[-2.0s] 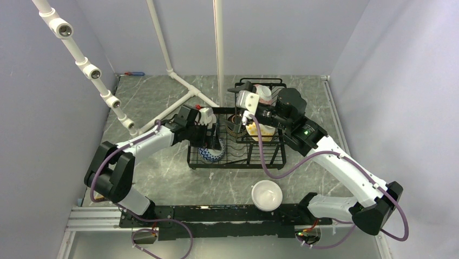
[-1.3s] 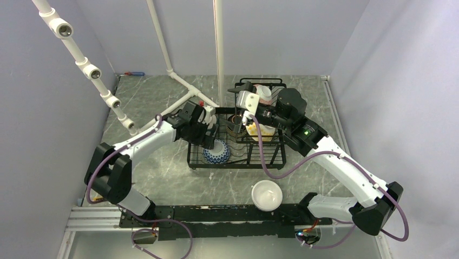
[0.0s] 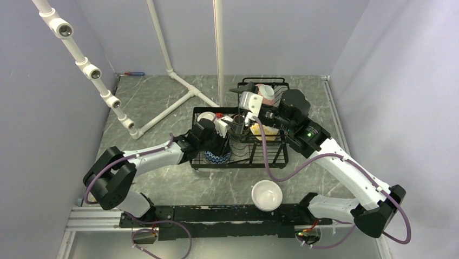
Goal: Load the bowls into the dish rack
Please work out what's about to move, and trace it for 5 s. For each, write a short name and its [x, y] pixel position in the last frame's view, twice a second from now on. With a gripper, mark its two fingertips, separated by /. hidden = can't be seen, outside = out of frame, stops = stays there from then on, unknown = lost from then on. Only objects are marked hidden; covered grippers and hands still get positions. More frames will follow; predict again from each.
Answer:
robot's left gripper: [227, 147]/[231, 150] [222, 147]/[226, 149] [217, 140]/[225, 145] [205, 125]/[220, 142] [222, 182]/[215, 204] [258, 189]/[244, 206] [259, 203]/[245, 213] [255, 205]/[254, 205] [251, 201]/[251, 202] [250, 196]/[245, 203] [251, 201]/[251, 201]

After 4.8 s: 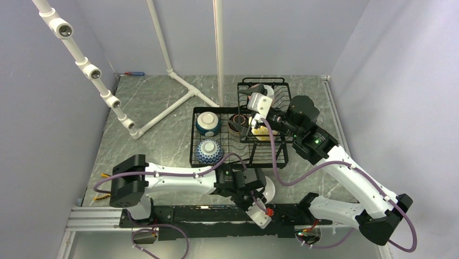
robot's left gripper: [252, 198]/[247, 204] [254, 199]/[254, 199] [256, 197]/[256, 197] [255, 195]/[253, 198] [257, 192]/[253, 198] [260, 191]/[256, 197] [260, 195]/[255, 202] [260, 196]/[255, 202] [260, 196]/[256, 202] [261, 197]/[256, 203] [261, 201]/[257, 207]

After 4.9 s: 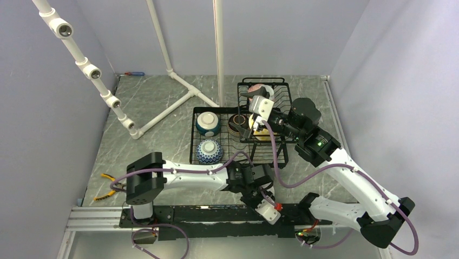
white bowl: [260, 190] [255, 189] [250, 189] [246, 192] [242, 195] [241, 194] [241, 193] [240, 193] [238, 192] [238, 190] [238, 187]
robot's left gripper: [261, 201]/[257, 206] [257, 198]/[253, 203] [252, 195]/[248, 201] [243, 192]/[241, 198] [238, 192]/[237, 198] [238, 191]/[238, 196] [239, 190]/[238, 197] [242, 191]/[241, 201] [244, 191]/[243, 201] [244, 189]/[243, 202] [227, 174]/[231, 196]
robot's right gripper: [230, 122]/[240, 95] [233, 119]/[244, 93] [241, 119]/[257, 94] [258, 131]/[277, 112] [260, 155]/[275, 142] [260, 183]/[270, 177] [258, 194]/[270, 192] [249, 193]/[258, 193] [246, 193]/[255, 194] [249, 194]/[251, 194] [250, 194]/[252, 194]

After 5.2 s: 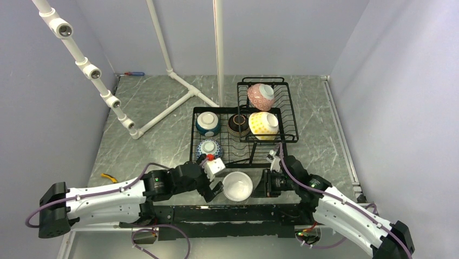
white bowl: [237, 186] [237, 186] [236, 188] [235, 190] [235, 189] [236, 187] [238, 185] [239, 185] [240, 186] [239, 184] [233, 175]
robot's left gripper: [212, 171]/[222, 189] [213, 174]/[227, 185] [221, 181]/[222, 182] [224, 181]/[224, 181] [224, 178]/[224, 178] [225, 179]/[225, 179] [227, 176]/[227, 176] [227, 175]/[228, 175] [228, 173]/[240, 181] [230, 178]/[230, 178] [224, 166]/[224, 166]
robot's right gripper: [252, 194]/[254, 194] [252, 189]/[257, 188] [252, 189]/[258, 187] [250, 188]/[257, 186] [248, 185]/[255, 183] [249, 183]/[253, 182] [250, 182]/[252, 181] [253, 179]/[253, 179] [253, 179]/[253, 179] [254, 180]/[254, 180] [250, 178]/[257, 175]

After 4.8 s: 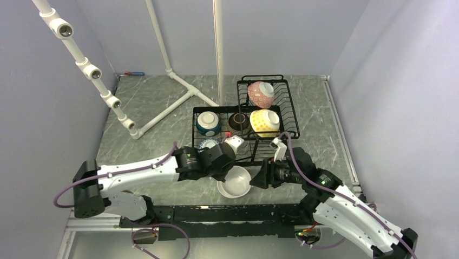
white bowl: [236, 181] [225, 162] [220, 158] [219, 165] [218, 168] [217, 166] [216, 162] [216, 158] stops
robot's left gripper: [226, 172]/[226, 172] [215, 151]/[215, 151] [205, 142]/[205, 142] [210, 154]/[210, 154] [213, 160]/[213, 160] [214, 146]/[221, 153] [189, 129]/[199, 154] [197, 145]/[193, 170] [211, 149]/[202, 169] [223, 161]/[213, 177] [219, 165]/[214, 172]
robot's right gripper: [251, 181]/[258, 179] [252, 174]/[259, 167] [245, 164]/[249, 150] [243, 171]/[239, 148] [231, 177]/[226, 167] [226, 178]/[225, 178] [222, 170]/[222, 170] [223, 171]/[222, 171] stops

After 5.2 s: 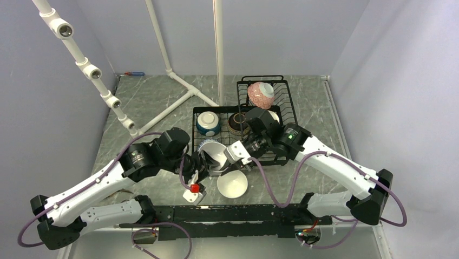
white bowl: [214, 158] [213, 154] [212, 155] [211, 155] [210, 153] [209, 148] [211, 141] [212, 139] [210, 141] [211, 131] [208, 131]
robot's left gripper: [219, 164]/[213, 173] [218, 153]/[209, 172] [218, 150]/[213, 161] [216, 149]/[212, 160] [212, 156]/[211, 167] [214, 150]/[216, 158] [218, 143]/[219, 148] [216, 144]/[215, 150] [218, 140]/[217, 145] [211, 128]/[211, 152] [197, 128]/[196, 149]
robot's right gripper: [220, 173]/[220, 173] [218, 169]/[218, 169] [217, 169]/[217, 169] [216, 168]/[215, 166] [221, 164]/[216, 140] [223, 158]/[220, 133] [227, 157]/[225, 133] [223, 156]/[219, 137] [213, 153]/[213, 152] [213, 146]/[213, 146] [212, 146]/[212, 146]

